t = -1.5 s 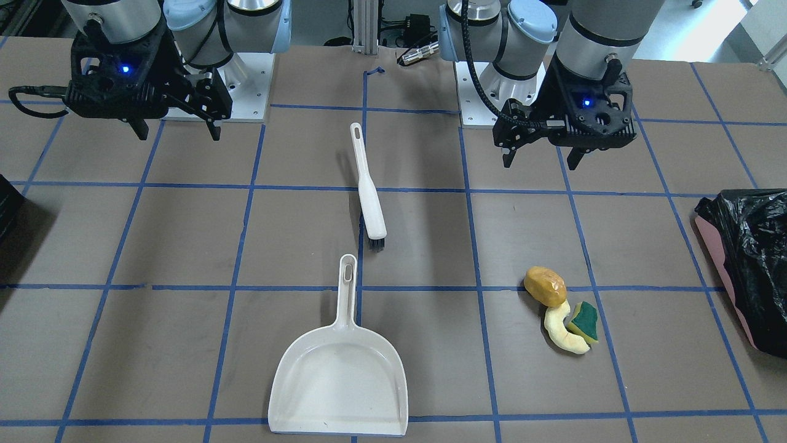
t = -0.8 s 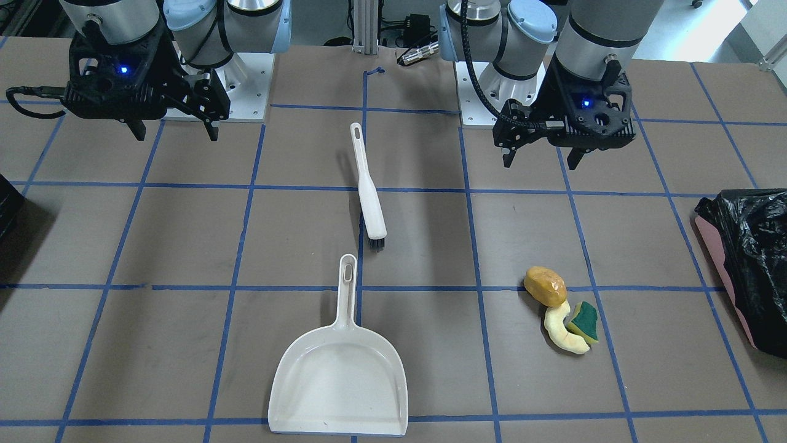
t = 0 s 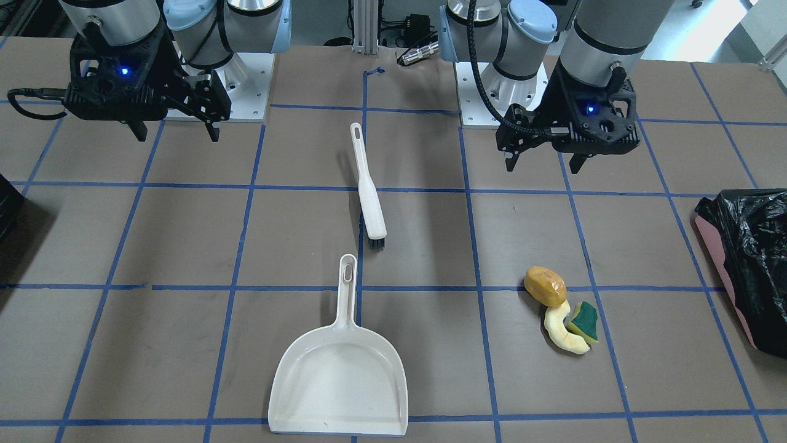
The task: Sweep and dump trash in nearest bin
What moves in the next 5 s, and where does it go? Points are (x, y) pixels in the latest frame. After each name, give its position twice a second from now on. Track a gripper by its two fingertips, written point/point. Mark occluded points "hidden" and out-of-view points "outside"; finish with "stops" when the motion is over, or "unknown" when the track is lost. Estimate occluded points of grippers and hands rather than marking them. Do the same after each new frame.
robot's left gripper: (568, 171)/(510, 169) (569, 173)/(511, 171) (576, 181)/(517, 180) (596, 224)/(531, 223) (571, 275)/(504, 275) (505, 304)/(441, 305) (443, 310)/(383, 312) (390, 303)/(336, 303) (371, 297)/(322, 295) (366, 287)/(320, 284) (360, 284)/(328, 281)
robot's right gripper: (213, 138)/(146, 136) (213, 138)/(146, 137) (213, 138)/(146, 137) (216, 146)/(152, 145) (230, 135)/(168, 136) (275, 109)/(218, 112) (328, 113)/(279, 115) (353, 127)/(310, 129) (370, 140)/(333, 143) (383, 151)/(349, 156) (373, 154)/(343, 157)

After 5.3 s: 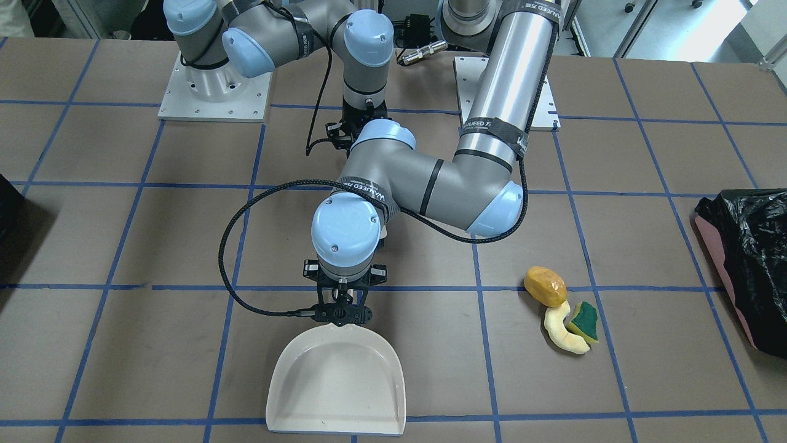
white hand brush: (368, 188) hidden (368, 190) (371, 199) (379, 217) (395, 249) (411, 280) (430, 304) (459, 306) (487, 307) (509, 307)
white dustpan: (337, 364) (339, 383) (451, 399) (572, 367) (652, 341) (656, 329) (660, 317) (662, 309) (657, 313) (653, 317) (650, 319)
robot's left gripper: (352, 282)/(336, 281) (361, 291)/(343, 289) (479, 308)/(459, 301) (636, 295)/(617, 283) (748, 279)/(733, 264) (773, 290)/(762, 273) (767, 301)/(759, 285) (751, 307)/(746, 291) (743, 312)/(738, 296) (743, 319)/(737, 303) (740, 318)/(734, 302)
robot's right gripper: (368, 156)/(347, 158) (364, 156)/(353, 157) (364, 157)/(353, 157) (370, 155)/(358, 156) (367, 162)/(354, 163) (377, 194)/(364, 195) (405, 236)/(391, 236) (434, 242)/(420, 242) (467, 247)/(455, 246) (500, 252)/(488, 251) (511, 255)/(499, 254)

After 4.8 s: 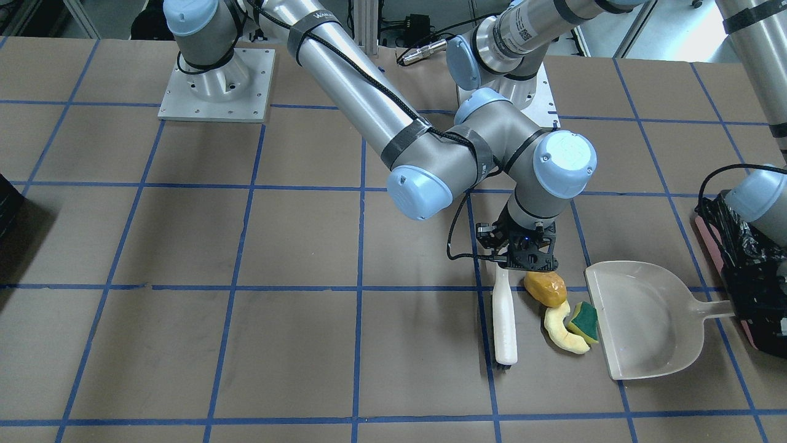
white hand brush: (503, 308) (517, 305) (531, 303) (550, 302) (569, 300) (587, 297) (602, 286) (616, 275) (602, 264) (548, 255) (530, 256)
orange-brown potato: (545, 285) (549, 284) (554, 283) (558, 281) (563, 278) (567, 276) stops
pale yellow curved peel: (563, 331) (564, 331) (564, 331) (575, 332) (588, 333) (601, 332) (613, 325) (624, 319) (631, 315) stops
green and yellow sponge: (584, 321) (584, 321) (584, 321) (592, 322) (602, 323) (611, 322) (617, 312) (623, 303) (626, 298) stops
robot's right gripper: (506, 255)/(494, 254) (518, 250)/(506, 249) (537, 249)/(524, 248) (546, 247)/(534, 246) (570, 246)/(557, 245) (591, 245)/(578, 245) (607, 244)/(594, 244) (624, 232)/(610, 234) (604, 196)/(589, 197) (559, 202)/(546, 201) (546, 201)/(534, 198)

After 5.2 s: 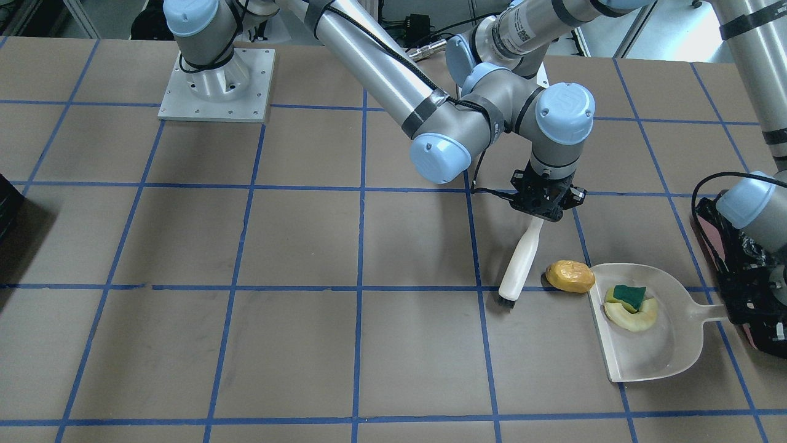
white hand brush: (523, 256) (547, 258) (567, 261) (583, 266) (599, 267) (611, 262) (615, 263) (620, 265) (595, 264) (570, 263) (517, 271)
orange-brown potato: (571, 276) (581, 280) (590, 291) (598, 307) (608, 319) (619, 324) (624, 335) (628, 346) (626, 349) (625, 352) (636, 351)
pale yellow curved peel: (631, 315) (631, 315) (634, 318) (640, 323) (649, 328) (660, 332) (662, 334) (664, 336) (663, 339) (661, 342) (669, 339)
green and yellow sponge: (626, 298) (627, 298) (629, 300) (632, 305) (639, 309) (649, 313) (650, 317) (651, 320) (648, 322) (646, 325) (653, 323)
robot's right gripper: (548, 210)/(536, 206) (573, 215)/(562, 211) (592, 219)/(580, 215) (612, 224)/(599, 221) (623, 228)/(610, 225) (628, 220)/(615, 218) (609, 226)/(597, 226) (614, 219)/(601, 220) (624, 207)/(610, 208) (600, 194)/(585, 193) (530, 215)/(516, 212)

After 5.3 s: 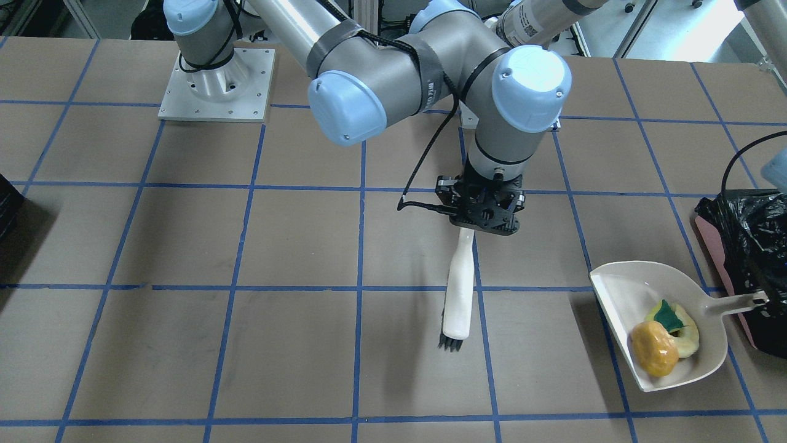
white hand brush: (460, 283) (395, 240) (353, 208) (359, 200) (356, 194) (359, 192) (366, 191) stops
white dustpan: (665, 324) (719, 292) (765, 260) (786, 232) (786, 225) hidden hidden hidden hidden hidden (786, 274)
orange-brown potato: (654, 348) (726, 318) (775, 297) hidden hidden hidden (765, 258) hidden hidden hidden hidden
pale yellow curved peel: (682, 332) (734, 291) (770, 263) hidden hidden hidden hidden hidden hidden (769, 253) (769, 253)
green and yellow sponge: (667, 317) (731, 284) (776, 261) hidden hidden hidden hidden hidden hidden (777, 249) hidden
robot's left gripper: (750, 314)/(741, 298) outside outside outside outside outside outside outside outside outside outside
robot's right gripper: (474, 221)/(460, 218) (394, 186)/(381, 183) (364, 151)/(351, 149) (370, 155)/(358, 154) (361, 153)/(350, 152) (365, 152)/(354, 151) (368, 152)/(357, 151) (367, 152)/(357, 151) (371, 154)/(352, 152) (380, 157)/(344, 155) (409, 153)/(367, 152)

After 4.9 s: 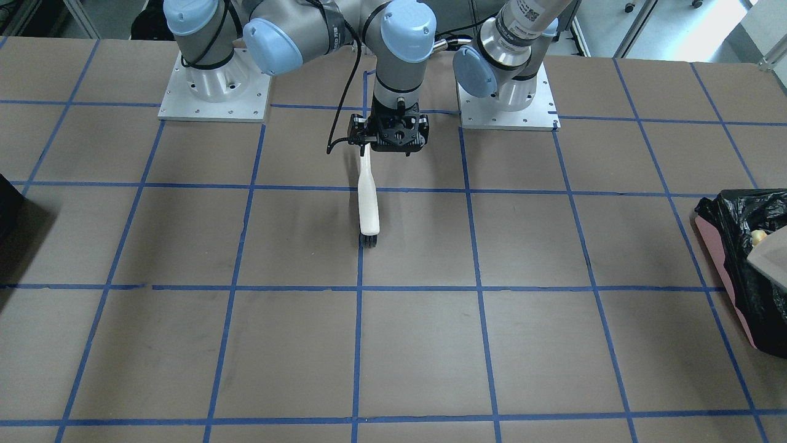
white dustpan: (786, 271) (783, 293) (689, 315) (582, 337) (503, 343) (440, 339) (378, 334) (360, 333) (352, 332) stops
robot's left gripper: outside outside outside/(768, 229) (638, 251)/(616, 241) (511, 249)/(492, 243) (437, 250)/(419, 245) (401, 252)/(385, 247) (386, 254)/(370, 251) (381, 253)/(366, 250) (374, 257)/(358, 254) (378, 258)/(351, 253)
robot's right gripper: (404, 155)/(362, 155) (399, 147)/(350, 150) (310, 155)/(251, 155) (214, 173)/(148, 166) (225, 170)/(159, 169) (245, 170)/(183, 173) (245, 170)/(184, 173) (245, 170)/(184, 173) (245, 172)/(183, 175) (239, 172)/(177, 174) (238, 171)/(176, 173)

